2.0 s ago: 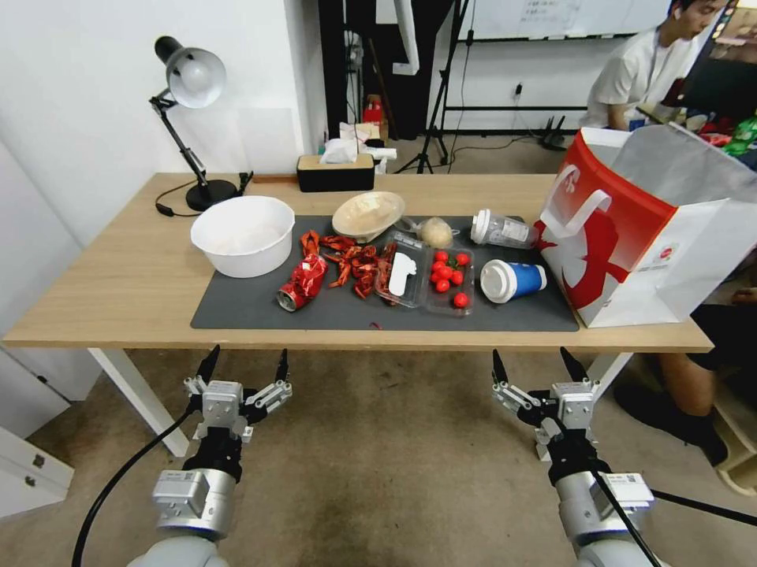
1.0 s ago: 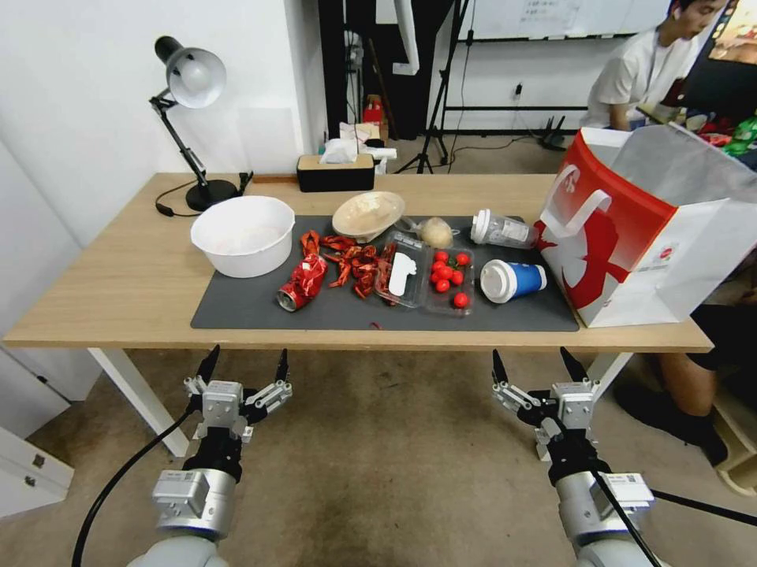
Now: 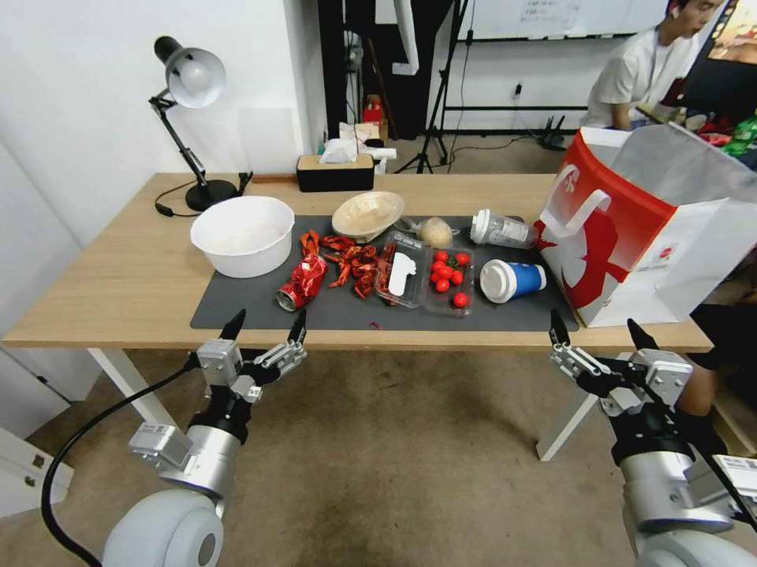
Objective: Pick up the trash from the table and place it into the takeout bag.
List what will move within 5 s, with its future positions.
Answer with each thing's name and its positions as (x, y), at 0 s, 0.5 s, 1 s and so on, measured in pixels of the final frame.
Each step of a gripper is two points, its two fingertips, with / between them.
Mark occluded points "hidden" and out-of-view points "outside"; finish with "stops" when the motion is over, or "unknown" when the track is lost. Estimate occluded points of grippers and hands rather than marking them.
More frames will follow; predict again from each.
blue paper cup with white lid: (512, 280) (512, 280) (512, 280) (512, 280) (512, 280) (512, 280) (511, 279) (508, 277) (511, 273) (517, 270) (539, 210)
robot's left gripper: (247, 312)/(304, 312) (247, 315)/(303, 315) (249, 317)/(305, 318) (246, 320)/(302, 321) (246, 326)/(303, 327) (242, 331)/(299, 332) (245, 332)/(302, 333) (247, 332)/(303, 334) (249, 332)/(305, 334) (249, 333)/(306, 335) (259, 334)/(315, 336)
robot's right gripper: (629, 318)/(555, 309) (609, 302)/(539, 302) (615, 254)/(549, 269) (603, 251)/(546, 265) (561, 249)/(511, 263) (532, 270)/(485, 281) (529, 270)/(485, 280) (520, 273)/(487, 282) (513, 276)/(498, 280) (517, 274)/(503, 277) (548, 199)/(532, 201)

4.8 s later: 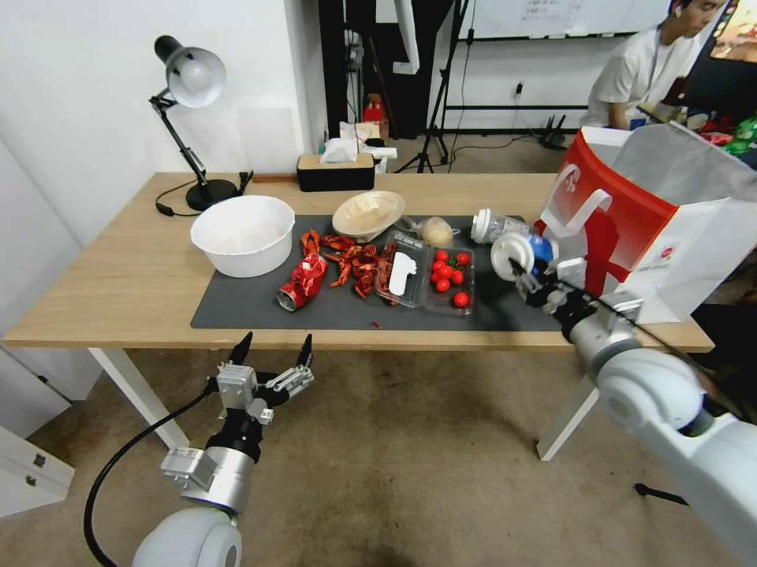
blue paper cup with white lid: (523, 255) (563, 143) (669, 58) hidden hidden hidden hidden hidden hidden hidden hidden
robot's left gripper: (255, 334)/(311, 336) (260, 334)/(317, 337) (257, 335)/(315, 338) (259, 336)/(317, 339) (259, 336)/(316, 340) (260, 336)/(317, 340) (251, 337)/(308, 339) (246, 336)/(303, 337) (241, 338)/(298, 339) stops
robot's right gripper: (532, 246)/(517, 249) (583, 137)/(566, 138) (710, 55)/(691, 51) (721, 152)/(698, 152) (736, 163)/(679, 160) (745, 99)/(668, 90) (624, 153)/(557, 167) (589, 298)/(525, 307) (560, 371)/(504, 378) (558, 366)/(502, 372) (565, 329)/(508, 335)

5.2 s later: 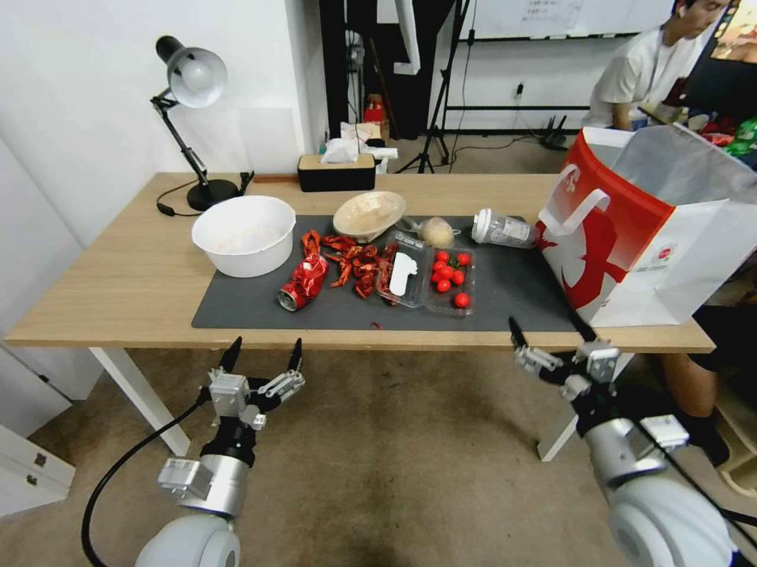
clear plastic cup with white lid: (503, 230) (503, 230) (503, 230) (503, 230) (503, 230) (503, 230) (502, 230) (501, 229) (499, 228) (498, 223) (491, 197)
robot's right gripper: (578, 302)/(518, 306) (582, 226)/(525, 232) (542, 214)/(491, 216) (516, 207)/(467, 210) (507, 204)/(461, 210) (503, 210)/(459, 217) (504, 212)/(460, 221) (503, 216)/(470, 223) (493, 218)/(478, 220) (492, 216)/(479, 218) (475, 180)/(463, 182)

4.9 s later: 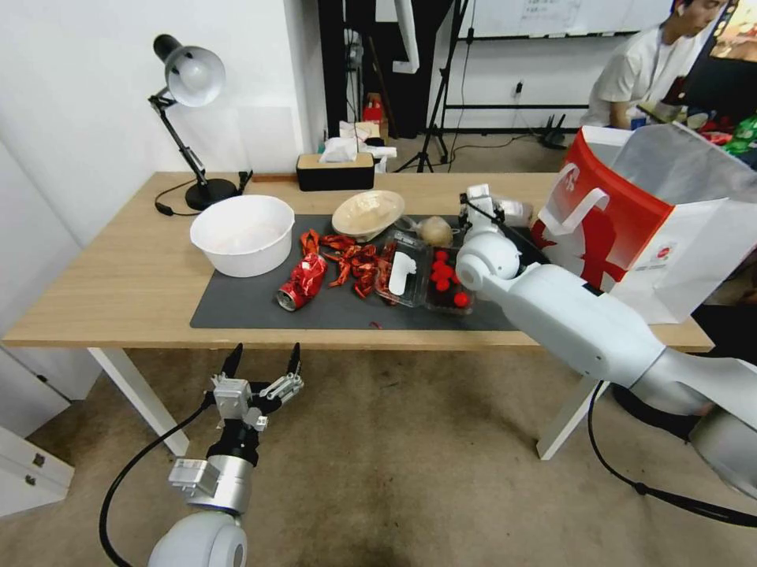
clear plastic cup with white lid: (496, 210) (471, 146) (597, 68) (632, 119) (667, 169) hidden hidden hidden hidden hidden hidden
robot's left gripper: (243, 344)/(298, 344) (241, 343)/(296, 342) (245, 342)/(301, 342) (262, 343)/(317, 345) (260, 344)/(316, 347) (261, 344)/(317, 348) (264, 345)/(319, 349) (248, 350)/(305, 350) stops
robot's right gripper: (484, 194)/(471, 196) (463, 117)/(449, 117) (598, 47)/(580, 49) (670, 132)/(650, 134) (682, 147)/(648, 150) (722, 132)/(642, 136) (671, 50)/(599, 48) (590, 109)/(520, 126) (587, 185)/(511, 209) (585, 299)/(513, 309) (564, 345)/(501, 352)

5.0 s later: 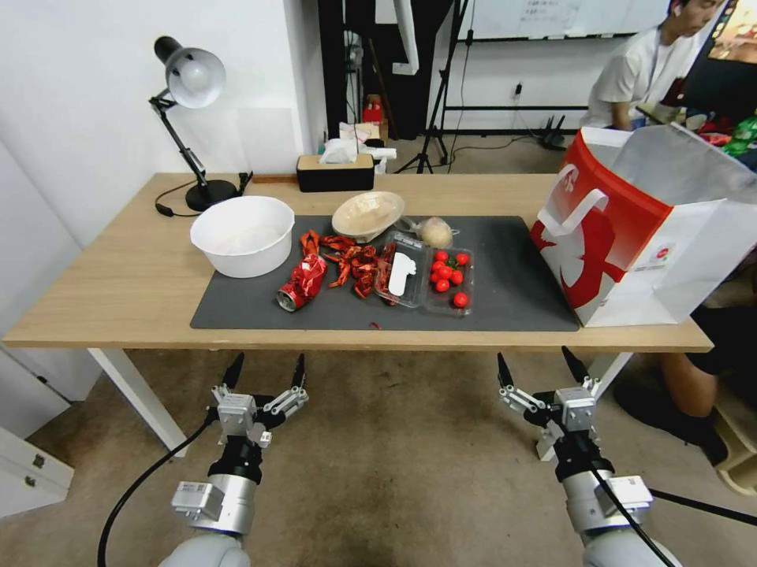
robot's right gripper: (564, 345)/(501, 352) (557, 355)/(496, 361) (561, 300)/(499, 303) (568, 245)/(511, 246) (525, 217)/(475, 217) (479, 195)/(433, 195) (468, 213)/(425, 213) (456, 225)/(416, 226) (440, 228)/(421, 229) (436, 224)/(433, 224) (439, 206)/(436, 206)

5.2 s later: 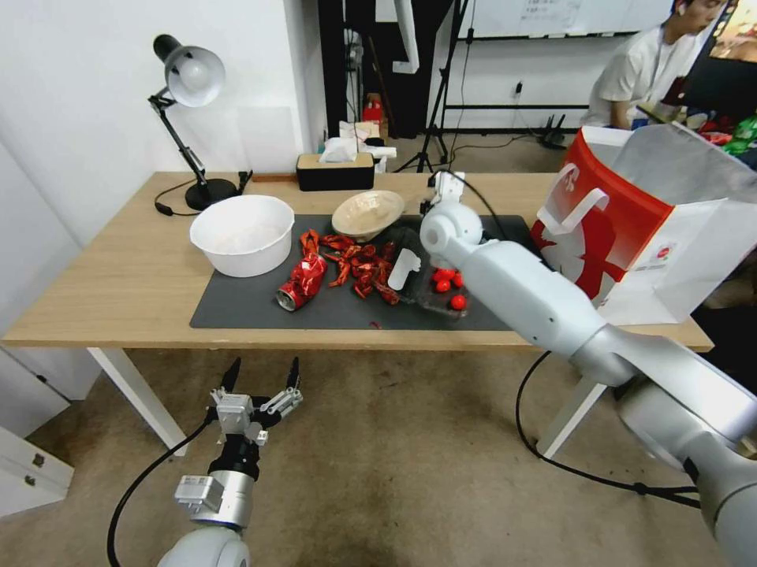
round beige food in plastic wrap: hidden (445, 130) (540, 130) (635, 131) (667, 151) (666, 157) hidden hidden hidden hidden hidden
robot's left gripper: (241, 359)/(296, 358) (242, 357)/(297, 357) (246, 355)/(301, 355) (253, 355)/(308, 356) (258, 357)/(313, 359) (259, 356)/(314, 358) (260, 355)/(315, 357) (256, 356)/(312, 358) (237, 361)/(295, 360) stops
robot's right gripper: (440, 198)/(437, 198) (462, 116)/(458, 116) (598, 46)/(593, 46) (695, 97)/(691, 97) (684, 160)/(675, 159) (710, 158)/(661, 152) (727, 114)/(657, 102) (728, 19)/(650, 11) (587, 80)/(516, 106) (590, 203)/(516, 232) (579, 295)/(511, 310)

